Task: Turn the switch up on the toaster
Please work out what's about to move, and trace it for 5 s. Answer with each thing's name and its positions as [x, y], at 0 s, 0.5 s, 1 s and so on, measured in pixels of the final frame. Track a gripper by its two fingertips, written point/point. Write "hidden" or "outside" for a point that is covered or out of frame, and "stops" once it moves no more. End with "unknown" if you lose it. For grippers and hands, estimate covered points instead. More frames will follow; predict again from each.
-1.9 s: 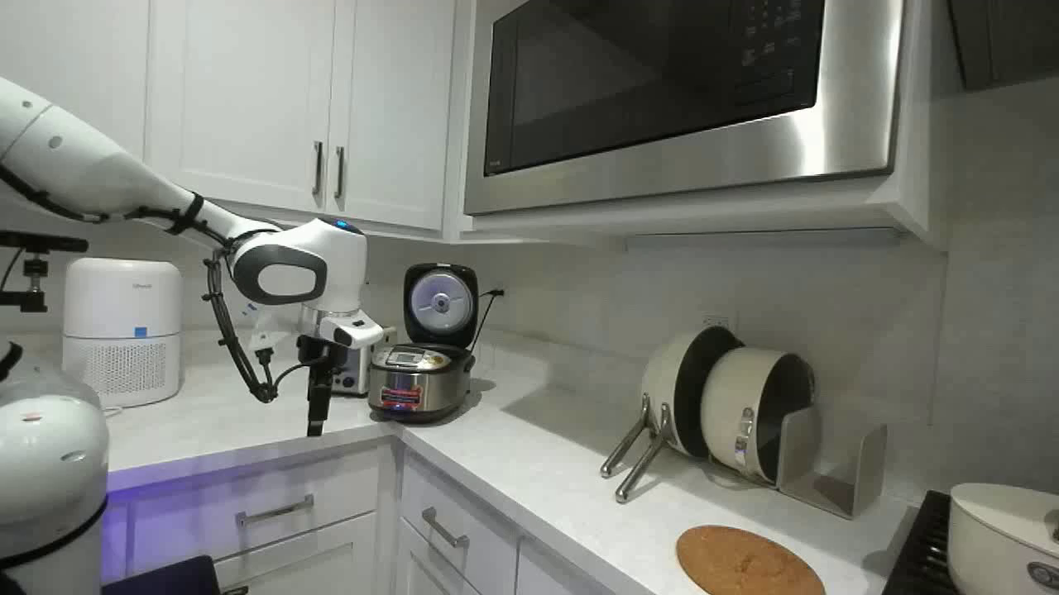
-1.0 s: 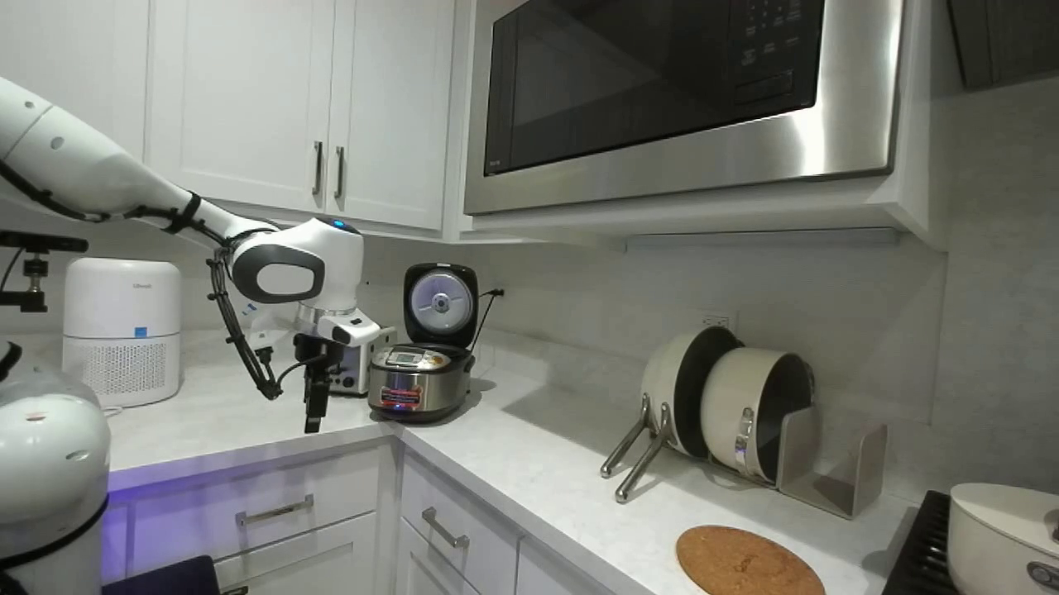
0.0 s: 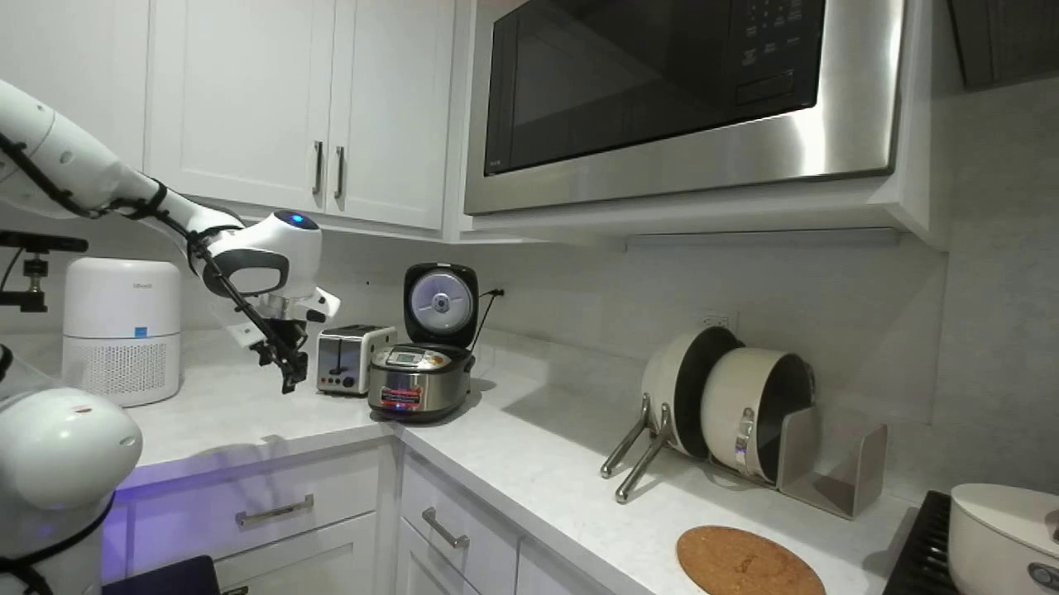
gripper: [290, 391]/[268, 366] [276, 373]/[247, 350] [253, 382]/[218, 364] [240, 386]/[200, 373] [251, 390]/[211, 380] [275, 379]/[237, 371] [293, 371]/[257, 365] [300, 366]/[268, 361] [307, 370]/[294, 369] [303, 379]/[302, 379] [301, 383]/[300, 383]

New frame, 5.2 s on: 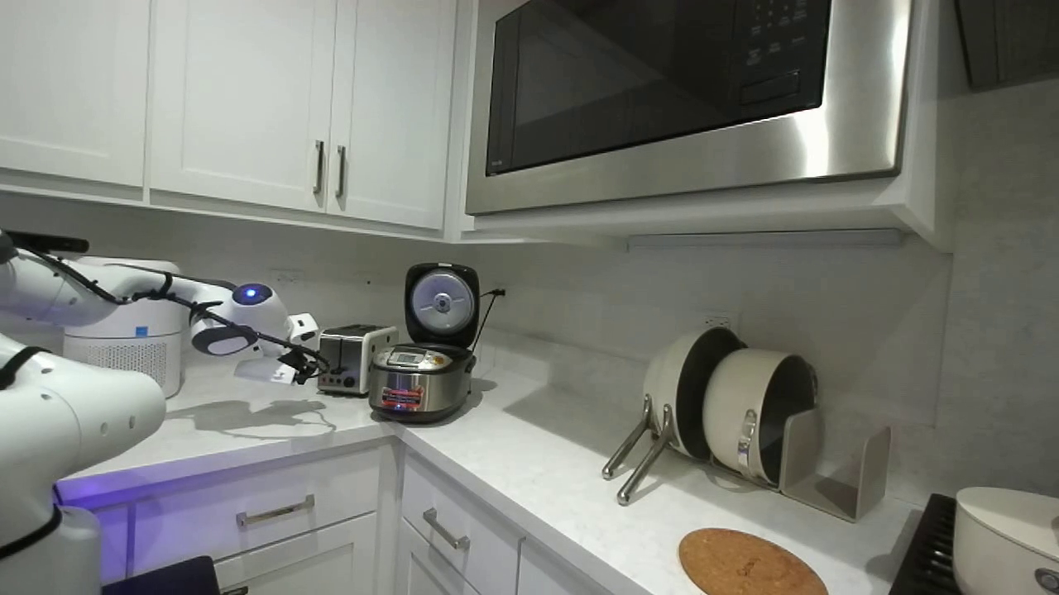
gripper: [303, 382]/[303, 382] [303, 370]/[303, 370] [304, 371]/[304, 371] [313, 379]/[313, 379] [326, 380]/[326, 380] stops

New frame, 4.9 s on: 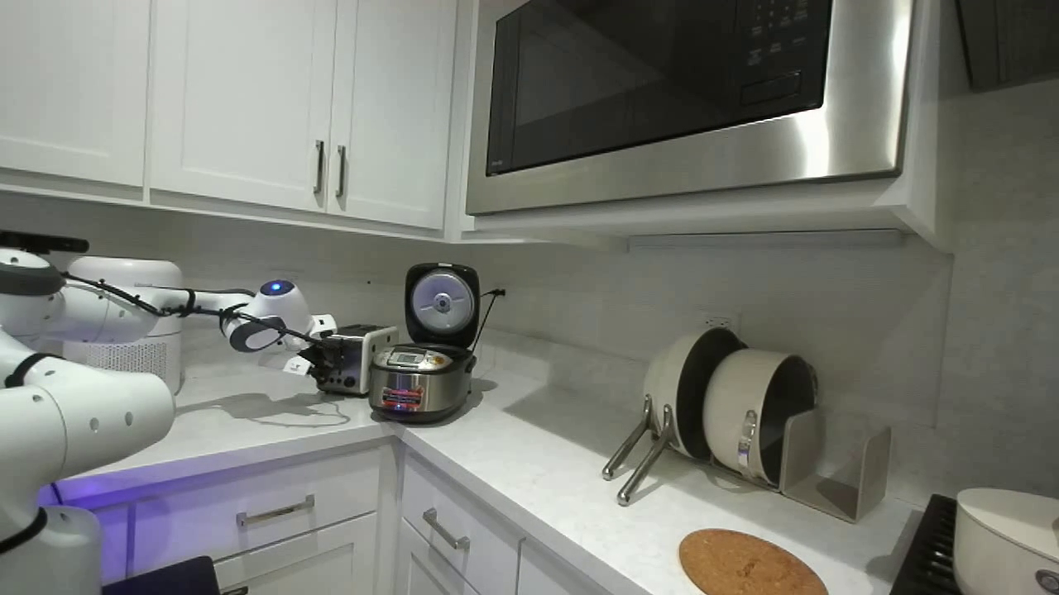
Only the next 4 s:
black toaster lever: [336, 370] [336, 369] [336, 363] [337, 354] stops
gripper: [323, 382]/[323, 382] [335, 386]/[335, 386] [331, 381]/[330, 381] [334, 369]/[333, 369] [346, 358]/[345, 358] [354, 358]/[353, 358] [334, 335]/[333, 334] [332, 319]/[318, 313] [338, 311]/[310, 301]

